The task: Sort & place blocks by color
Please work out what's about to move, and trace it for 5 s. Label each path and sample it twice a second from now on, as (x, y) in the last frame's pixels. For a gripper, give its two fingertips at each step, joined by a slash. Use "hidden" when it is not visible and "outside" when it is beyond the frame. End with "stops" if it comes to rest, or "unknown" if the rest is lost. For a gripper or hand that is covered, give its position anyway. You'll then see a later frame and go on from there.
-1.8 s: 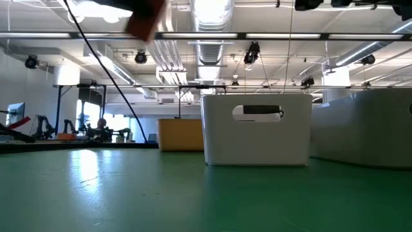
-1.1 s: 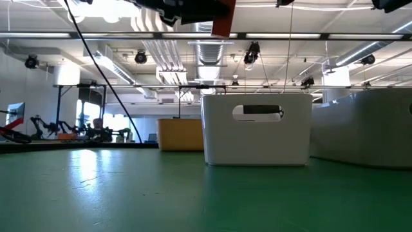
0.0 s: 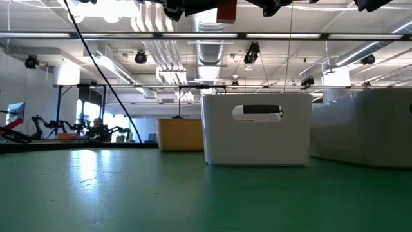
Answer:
red block: (227, 3) (230, 17) (246, 53) (248, 99) hidden hidden hidden hidden hidden hidden hidden
robot's left gripper: outside (212, 23)/(220, 18) (188, 28)/(195, 25) (185, 21)/(192, 16) (185, 23)/(192, 19) (184, 36)/(192, 26) (189, 40)/(189, 38) (156, 49)/(156, 49) (138, 32)/(138, 32) (127, 33)/(127, 33) (119, 43)/(119, 43)
robot's right gripper: outside outside/(224, 1) (236, 38)/(235, 41) (235, 86)/(234, 87) (237, 74)/(236, 79) (254, 50)/(251, 53) (263, 41)/(263, 41) (279, 51)/(279, 51) (284, 46)/(284, 46) (290, 38)/(290, 38) (301, 23)/(301, 23)

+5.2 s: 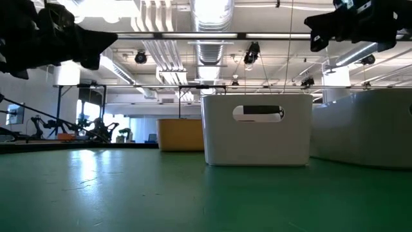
robot's left gripper: (118, 40)/(118, 40) (120, 47)/(120, 47) (123, 56)/(123, 56) (126, 68)/(126, 68) (129, 86)/(129, 86) (127, 107)/(127, 107) (120, 73)/(120, 73) outside outside outside outside
robot's right gripper: (306, 18)/(306, 18) (318, 32)/(318, 32) (322, 35)/(322, 35) (319, 41)/(319, 41) (315, 77)/(315, 77) (315, 76)/(315, 76) (319, 79)/(319, 79) (322, 81)/(322, 81) (320, 88)/(320, 88) stops

